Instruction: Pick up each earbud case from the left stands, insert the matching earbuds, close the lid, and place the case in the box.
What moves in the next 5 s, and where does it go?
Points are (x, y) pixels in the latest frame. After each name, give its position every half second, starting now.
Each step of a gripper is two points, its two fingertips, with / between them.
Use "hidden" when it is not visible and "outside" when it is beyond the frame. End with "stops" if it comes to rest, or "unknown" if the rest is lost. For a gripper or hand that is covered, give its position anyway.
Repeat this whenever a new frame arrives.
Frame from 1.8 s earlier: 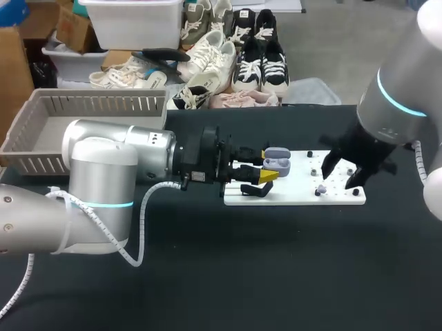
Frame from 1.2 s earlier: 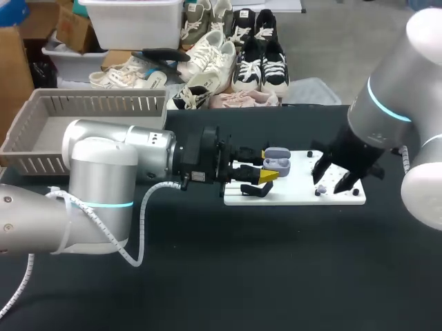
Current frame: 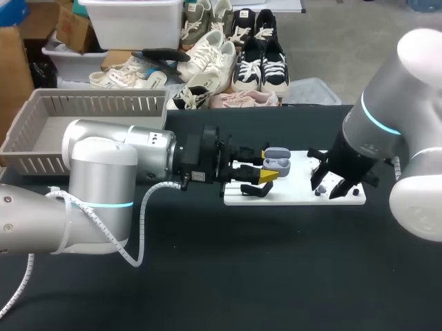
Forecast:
purple earbud: (321, 189) (321, 189) (322, 188) (322, 187) (323, 186) (329, 176) (336, 164) (333, 152) (312, 146) (288, 147) (278, 149)
robot's right gripper: (317, 193)/(330, 200) (317, 194)/(329, 200) (319, 196)/(325, 199) (319, 195)/(325, 198) (319, 192)/(325, 195) (327, 187)/(333, 191) (337, 172)/(344, 175) (330, 157)/(337, 159) (306, 153)/(314, 153) (280, 154)/(287, 153) (272, 155)/(280, 155)

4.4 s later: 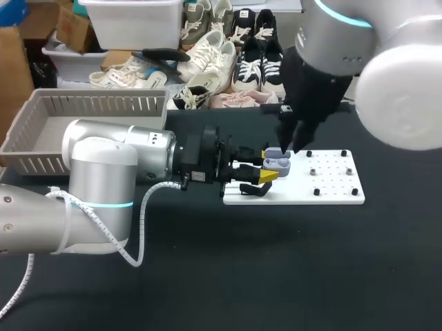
purple earbud: (290, 147) (280, 148) (276, 147) (276, 150) (275, 154) (273, 155) (273, 156) (273, 157) (273, 159) (272, 161) (271, 163)
robot's right gripper: (285, 154)/(292, 153) (273, 156)/(281, 155) (272, 155)/(279, 155) (273, 157)/(281, 157) (269, 160)/(276, 159) (269, 161)/(276, 160) (269, 162)/(276, 161) (270, 162)/(277, 162) (270, 164)/(277, 163) (269, 166)/(276, 165) (263, 163)/(278, 161)

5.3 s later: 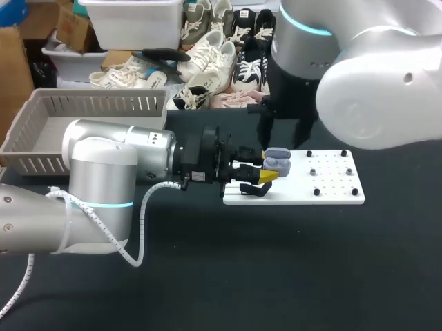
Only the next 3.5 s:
purple earbud case: (277, 163) (277, 163) (277, 163) (277, 165) (251, 154) (197, 135) (148, 117) (132, 108)
robot's left gripper: (278, 168)/(277, 178) (277, 168)/(277, 178) (277, 168)/(277, 178) (277, 168)/(277, 178) (258, 159)/(258, 169) (198, 139)/(200, 148) (139, 124)/(145, 131) (128, 121)/(136, 126)
robot's right gripper: (269, 150)/(294, 149) (278, 143)/(322, 145) (279, 151)/(324, 153) (281, 151)/(327, 154) (298, 145)/(345, 149) stops

